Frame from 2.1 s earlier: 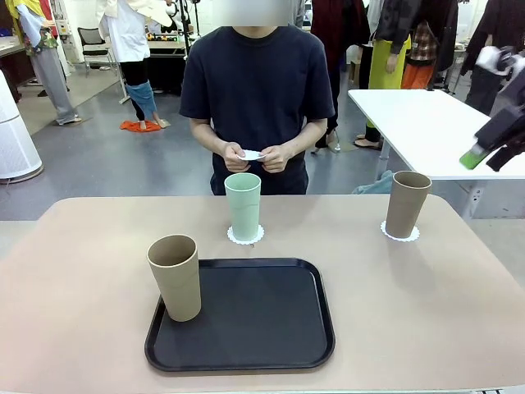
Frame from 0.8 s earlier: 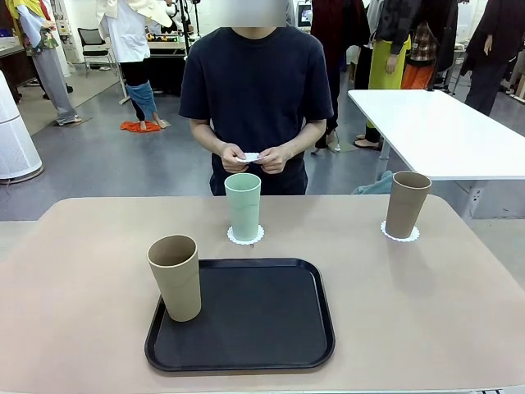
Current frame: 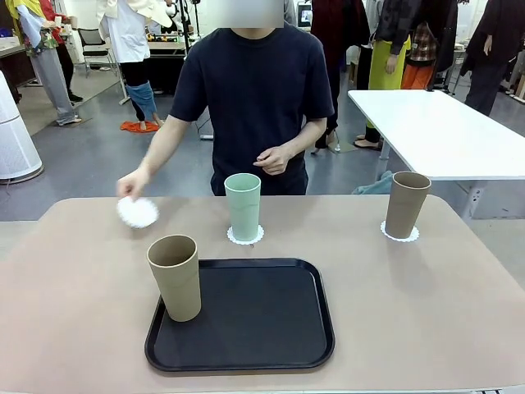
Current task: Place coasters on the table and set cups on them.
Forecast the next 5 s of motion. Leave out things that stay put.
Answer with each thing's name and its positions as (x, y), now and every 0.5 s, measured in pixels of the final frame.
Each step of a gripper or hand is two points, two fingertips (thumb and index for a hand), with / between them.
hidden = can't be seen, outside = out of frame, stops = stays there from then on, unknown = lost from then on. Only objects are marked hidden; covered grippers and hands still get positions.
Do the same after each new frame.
white scalloped coaster: (137, 212) (100, 235) stops
hand on the left: (134, 199)/(125, 200) (101, 226)/(85, 220) (184, 195)/(172, 199) (235, 172)/(231, 183) (234, 172)/(231, 184) (243, 173)/(238, 184) (254, 173)/(246, 184) outside outside outside outside
hand on the right: (258, 158)/(253, 164) (257, 159)/(254, 165) (244, 163)/(244, 170) (231, 168)/(235, 175) (232, 172)/(236, 178) (244, 170)/(249, 181) (252, 171)/(258, 187) (256, 181)/(260, 194) (259, 191)/(262, 201) (261, 195)/(262, 205) (261, 195)/(262, 205)
robot's left gripper: outside outside outside outside (21, 157)/outside (43, 225)/(33, 199) (42, 223)/(32, 198) (65, 222)/(79, 205) (80, 214)/(102, 192) (101, 210)/(110, 188) (97, 219)/(110, 196)

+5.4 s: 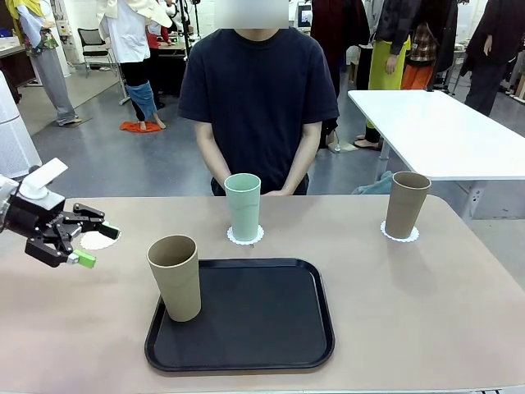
robot's left gripper: (95, 261)/(118, 235) (117, 273)/(136, 246) (125, 292)/(151, 262) (135, 292)/(160, 262) (146, 293)/(170, 262) (155, 291)/(177, 262) (159, 296)/(182, 267) (165, 299)/(189, 270) (168, 301)/(192, 272) (170, 300)/(194, 272) (188, 293)/(195, 285)

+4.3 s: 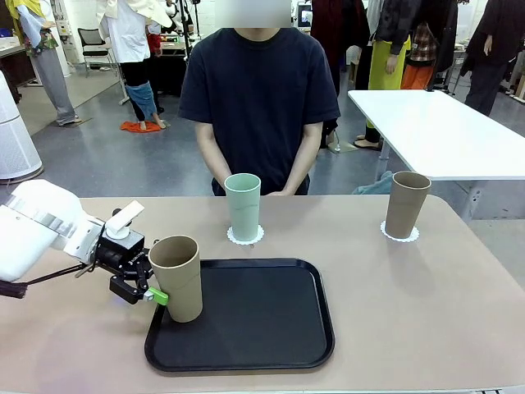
tall brown cup: (178, 278) (181, 277) (182, 276) (173, 263) (149, 224) (123, 176) (104, 148) (96, 149) (89, 150) (74, 147) (70, 147)
robot's left gripper: (169, 301)/(193, 272) (176, 299)/(196, 276) (178, 299)/(198, 275) (176, 295)/(197, 272) (138, 240)/(162, 218) (113, 183)/(132, 163) (108, 170)/(126, 150) (109, 173)/(126, 154) (91, 168)/(102, 153) (77, 164)/(83, 150) (75, 163)/(82, 149)

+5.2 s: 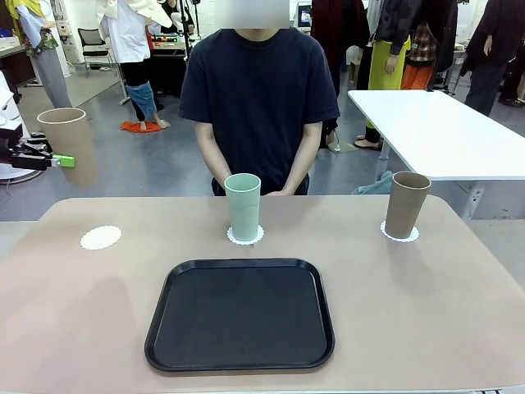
tall brown cup: (70, 147) (70, 158) (72, 186) (83, 196) (91, 198) (92, 202) (90, 205) (89, 208) stops
robot's left gripper: (75, 163)/(82, 149) (74, 178)/(85, 164) (72, 208)/(86, 192) (84, 212)/(97, 196) (94, 214)/(104, 198) (93, 218)/(104, 203) (91, 219)/(103, 204) (89, 223)/(102, 208) (90, 226)/(103, 211) (88, 228)/(102, 212) (85, 232)/(101, 215)

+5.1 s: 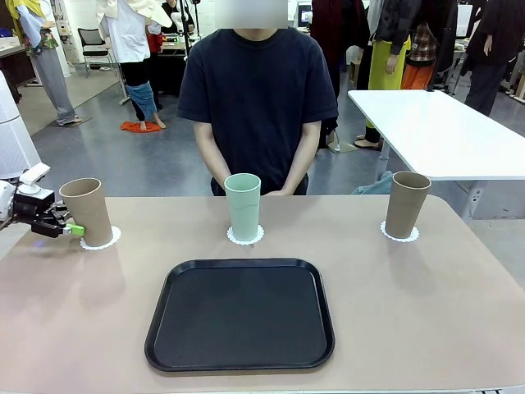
robot's left gripper: (85, 232)/(101, 215) (83, 240)/(99, 221) (69, 238)/(86, 218) (43, 218)/(58, 196) (18, 202)/(25, 178) (20, 191)/(22, 165) (69, 182)/(49, 164) (56, 186)/(36, 167) (0, 228)/outside stops

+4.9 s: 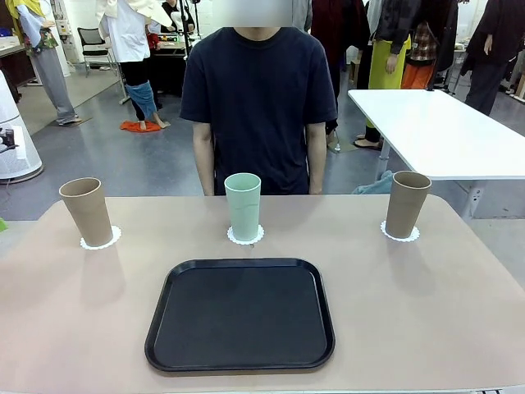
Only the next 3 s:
robot's left gripper: (1, 229)/outside (6, 217)/outside (10, 227)/outside (11, 217)/outside outside outside outside

